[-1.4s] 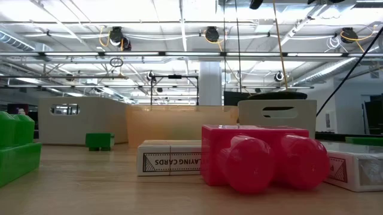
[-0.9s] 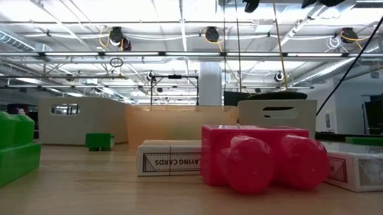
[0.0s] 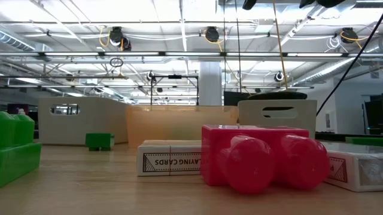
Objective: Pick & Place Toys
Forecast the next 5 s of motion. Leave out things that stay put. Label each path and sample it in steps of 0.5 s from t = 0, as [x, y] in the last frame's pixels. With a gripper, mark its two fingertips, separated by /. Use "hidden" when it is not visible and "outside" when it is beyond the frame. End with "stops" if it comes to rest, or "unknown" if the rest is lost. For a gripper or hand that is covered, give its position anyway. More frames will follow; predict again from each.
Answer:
large orange die: hidden hidden hidden hidden hidden hidden hidden hidden [137, 9] [96, 28] [84, 53]
robot's left gripper: outside outside outside outside outside outside outside outside [133, 14]/outside [102, 26]/[99, 8] [96, 51]/[85, 39]

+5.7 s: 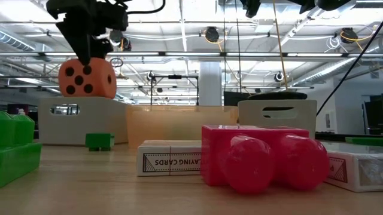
large orange die: [87, 81] [89, 92] [90, 96] [91, 96] [86, 95] [89, 96] [84, 96] [95, 103] [96, 104] [94, 104] [97, 106]
robot's left gripper: [100, 76]/[87, 66] [101, 89]/[87, 79] [103, 91]/[88, 80] [103, 92]/[88, 79] [99, 90]/[82, 77] [101, 92]/[85, 80] [96, 92]/[81, 78] [106, 100]/[88, 88] [107, 101]/[95, 89] [107, 101]/[94, 89] [105, 104]/[89, 89]

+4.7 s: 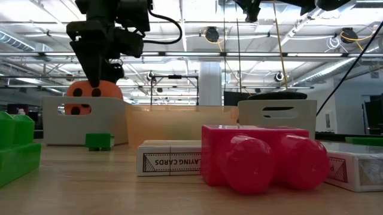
large orange die: [94, 104] [99, 108] [104, 111] [118, 111] [115, 111] [113, 112] [124, 109] [135, 104] [137, 104] [135, 108] [127, 121]
white bin with handle slots: [89, 121] [92, 121] [95, 121] [105, 122] [110, 122] [110, 122] [112, 122] [119, 122] stops
translucent orange bin: [183, 127] [183, 127] [183, 127] [192, 127] [200, 127] [201, 127] [201, 127] [210, 127] stops
white bin with handle slots: [277, 124] [277, 124] [277, 124] [281, 124] [286, 124] [287, 124] [287, 124] [295, 124] stops
robot's left gripper: [105, 101]/[91, 86] [106, 111]/[92, 98] [116, 110]/[107, 97] [129, 108]/[126, 97] [128, 108]/[125, 97] [123, 109]/[119, 98] [139, 105]/[137, 93] [150, 101]/[146, 88] [150, 101]/[146, 87] [155, 98]/[153, 84] [150, 96]/[149, 81]
robot's right gripper: outside outside outside outside outside outside/[225, 12] [204, 28]/[205, 53] [166, 61]/[169, 73] [146, 69]/[148, 73] [145, 77]/[145, 77] [147, 73]/[147, 74]

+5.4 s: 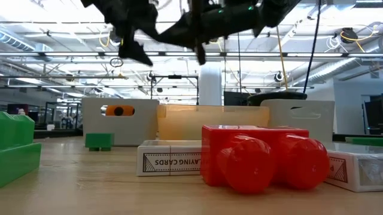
robot's left gripper: [154, 64]/[161, 40] [154, 44]/[163, 18] [155, 43]/[162, 18] [154, 61]/[160, 49] [163, 88]/[164, 86] [165, 110]/[166, 109] [155, 121]/[159, 121] [161, 119]/[166, 119] [161, 122]/[166, 122] stops
robot's right gripper: [160, 32]/[160, 32] [206, 23]/[206, 23] [231, 2]/[231, 4] outside/[234, 9] [233, 9]/[235, 23] [235, 23]/[237, 35] [235, 31]/[238, 43] [237, 38]/[239, 50] [237, 37]/[239, 49] stops

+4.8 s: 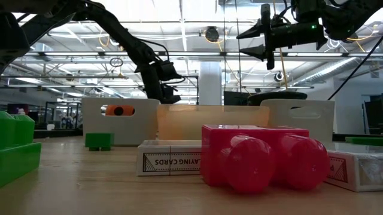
robot's left gripper: [163, 124]/[168, 123] [163, 123]/[168, 123] [162, 130]/[167, 130] [160, 134]/[165, 134] [158, 136]/[163, 135] [161, 128]/[165, 127] [165, 115]/[168, 114] [164, 116]/[161, 115] [165, 124]/[163, 124] [166, 124]/[164, 125] [163, 133]/[161, 134]

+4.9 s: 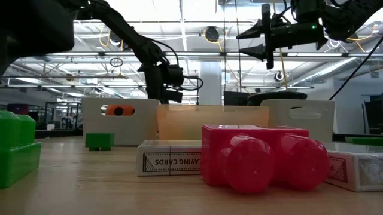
pale green toy block: hidden hidden hidden [186, 99] [202, 45] [210, 11] [220, 3] [228, 0] stops
robot's left gripper: [164, 131]/[162, 132] [159, 138]/[157, 138] [158, 138]/[158, 138] [181, 114]/[183, 111] [206, 38]/[204, 28] [211, 10]/outside [221, 5]/outside outside outside stops
robot's right gripper: [237, 35]/[239, 47] [237, 35]/[239, 47] [237, 35]/[239, 47] [237, 29]/[239, 41] outside/[237, 6] outside outside outside [236, 4]/outside [234, 9]/outside [231, 5]/outside

